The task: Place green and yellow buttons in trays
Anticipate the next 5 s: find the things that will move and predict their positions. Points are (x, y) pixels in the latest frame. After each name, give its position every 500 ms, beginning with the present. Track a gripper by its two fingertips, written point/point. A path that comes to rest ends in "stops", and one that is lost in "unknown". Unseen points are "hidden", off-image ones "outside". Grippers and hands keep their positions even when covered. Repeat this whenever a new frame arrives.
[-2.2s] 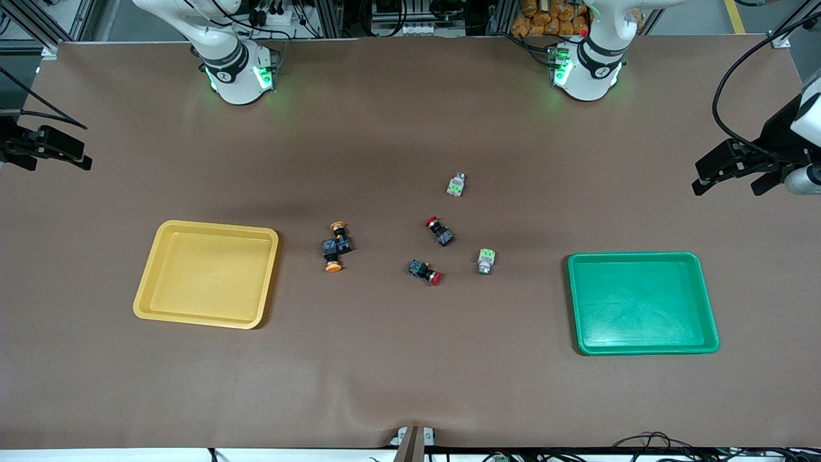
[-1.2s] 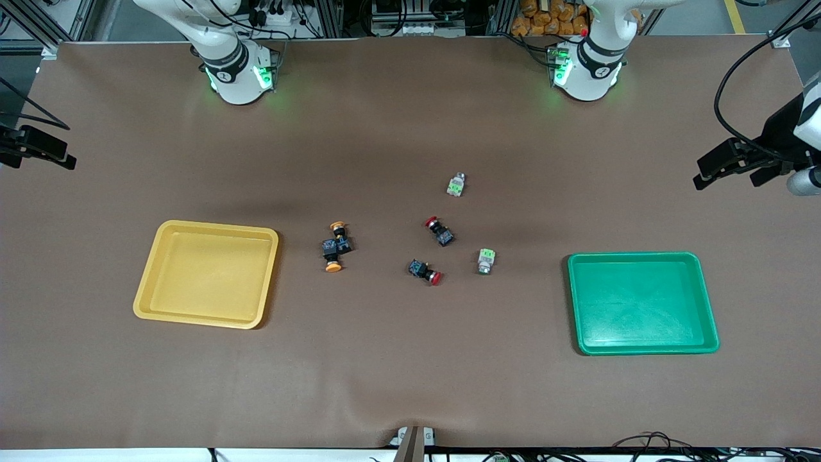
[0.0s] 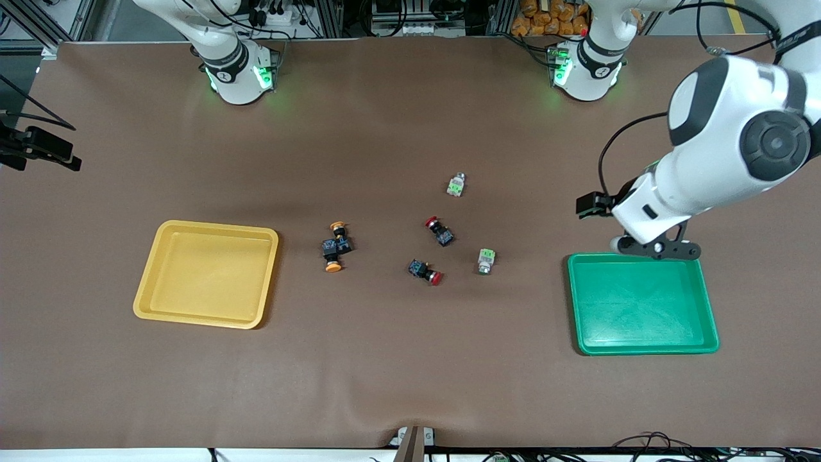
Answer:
green and white button: (486, 261) (486, 261) (486, 261) (486, 261) (486, 261) (487, 261) (495, 266) (524, 273) (562, 279) (599, 285) (609, 285)
robot's left gripper: (582, 215)/(627, 219) (546, 231)/(587, 236) (506, 260)/(543, 263) (482, 263)/(517, 265) (470, 261)/(503, 263) (480, 263)/(494, 263) (487, 273)/(501, 272) (514, 279)/(529, 277) (554, 286)/(569, 285) (591, 291)/(607, 291) (599, 288)/(615, 288)
robot's right gripper: (27, 166)/(78, 166) (30, 168)/(81, 167) (44, 172)/(96, 169) (47, 174)/(98, 170) (98, 176)/(148, 175) (146, 170)/(196, 171) (207, 172)/(254, 172) (246, 198)/(291, 197) (273, 233)/(313, 233) (283, 250)/(321, 250) (285, 257)/(321, 256)

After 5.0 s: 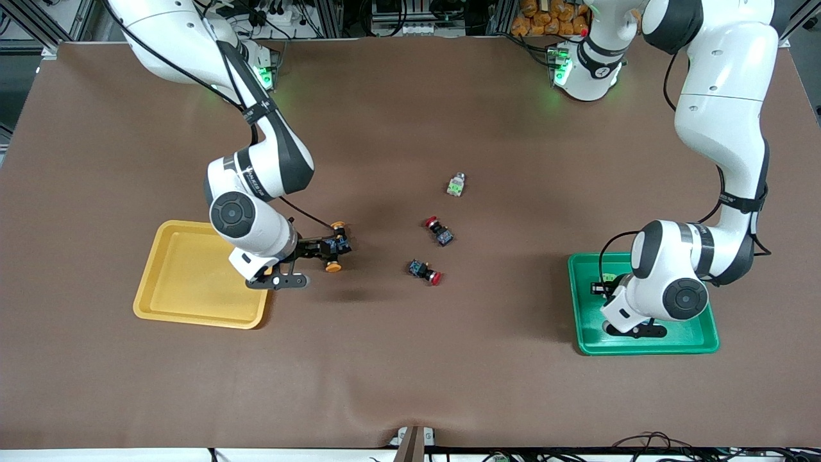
yellow-capped black button: (331, 255) (331, 255) (331, 255) (331, 255) (331, 255) (329, 255) (322, 252) (290, 257) (259, 262) (227, 268) (231, 273)
robot's left gripper: (599, 288)/(615, 288) (595, 289)/(616, 290) (591, 293)/(627, 294) (579, 289)/(616, 292) (549, 277)/(587, 280) (519, 259)/(556, 261) (476, 232)/(512, 234) (445, 207)/(480, 209) (434, 186)/(467, 189) (438, 175)/(470, 178) (441, 169)/(470, 171)
robot's right gripper: (285, 257)/(321, 256) (309, 244)/(344, 243) (315, 253)/(348, 252) (312, 257)/(343, 257) (323, 257)/(337, 257) (323, 257)/(337, 257) (315, 253)/(329, 253) (285, 260)/(300, 260) (239, 266)/(254, 264) (218, 269)/(232, 267) (226, 274)/(240, 272)

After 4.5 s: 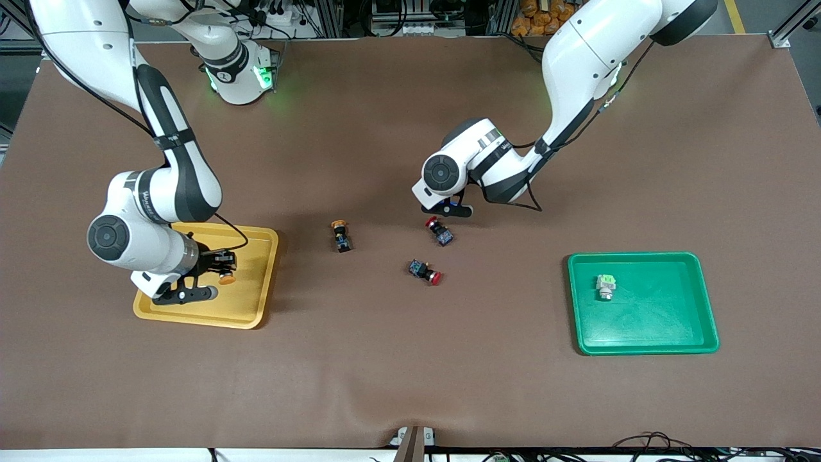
robot's left gripper: (439, 174)/(470, 177) (441, 169)/(471, 171) (454, 176)/(466, 176) (454, 178)/(464, 179) (462, 191)/(473, 191) (483, 217)/(494, 216) (538, 245)/(550, 243) (612, 263)/(624, 262) (641, 279)/(652, 279) (641, 288)/(656, 289) (654, 302)/(696, 306)
robot's right gripper: (218, 269)/(233, 267) (226, 274)/(240, 272) (227, 279)/(240, 277) (222, 281)/(247, 275) (222, 278)/(254, 270) (224, 268)/(257, 260) (249, 262)/(282, 257) (293, 250)/(326, 247) (322, 235)/(355, 233) (328, 235)/(361, 233) (334, 240)/(365, 237)

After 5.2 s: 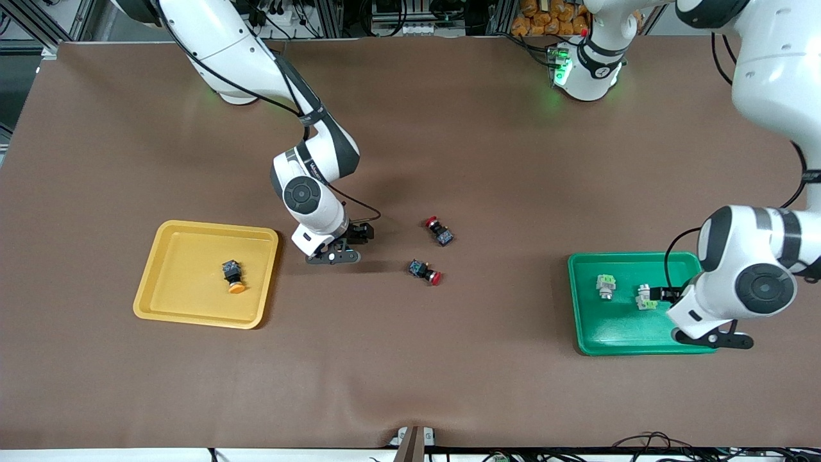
yellow-capped black button: (341, 236) (341, 236) (330, 237) (306, 238) (282, 240) (254, 244) (221, 246) (199, 249) (189, 255) (194, 259) (200, 263)
robot's left gripper: (661, 298)/(705, 300) (681, 260)/(729, 257) (677, 226)/(728, 221) (702, 204)/(755, 196) (713, 182)/(766, 172) (703, 170)/(755, 160) (701, 171)/(752, 162) (703, 158)/(755, 150) (686, 173)/(735, 165) (697, 167)/(747, 159) (696, 167)/(745, 159)
robot's right gripper: (334, 241)/(365, 239) (342, 243)/(354, 242) (339, 241)/(350, 241) (315, 236)/(328, 236) (284, 244)/(296, 243) (250, 250)/(263, 248) (221, 251)/(234, 249) (186, 249)/(199, 248) (187, 259)/(199, 257) (196, 264)/(208, 262) (196, 267)/(208, 264)

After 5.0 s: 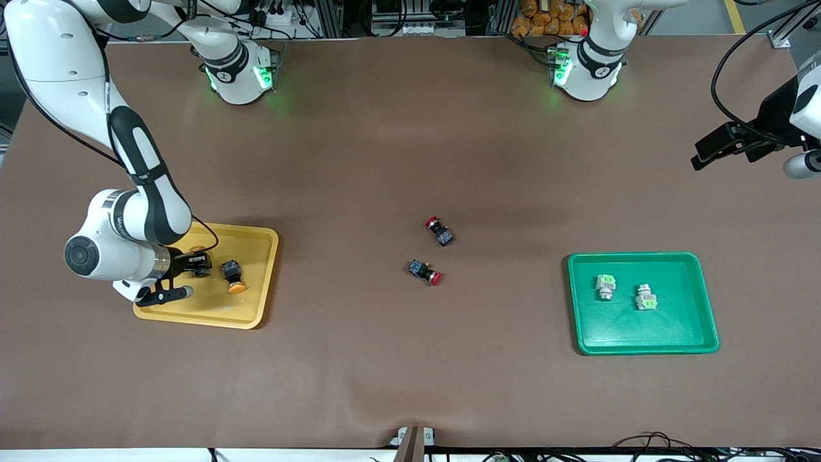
robot's right gripper: (196, 267)/(208, 264) (184, 271)/(215, 263) (184, 266)/(215, 258) (165, 260)/(199, 252) (149, 262)/(185, 252) (143, 253)/(181, 244) (111, 240)/(154, 229) (63, 202)/(114, 190) (85, 192)/(132, 182) (97, 182)/(142, 172) (89, 180)/(134, 172)

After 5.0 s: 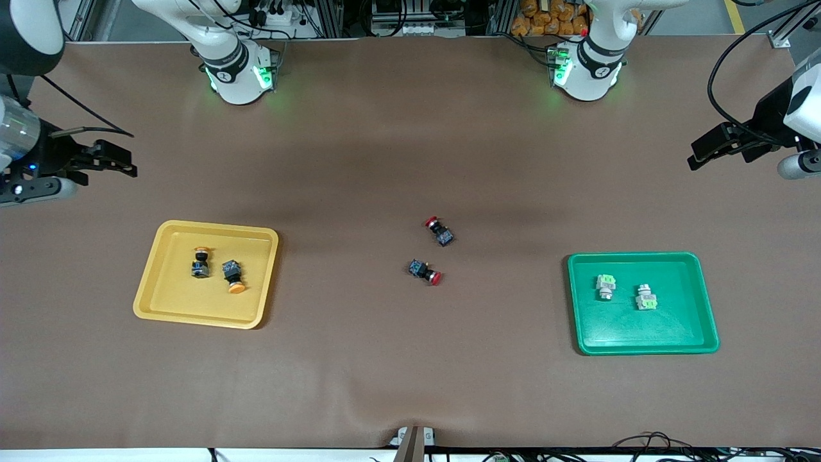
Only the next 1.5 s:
robot's right gripper: (89, 180)/(134, 172) (62, 176)/(110, 168) stops

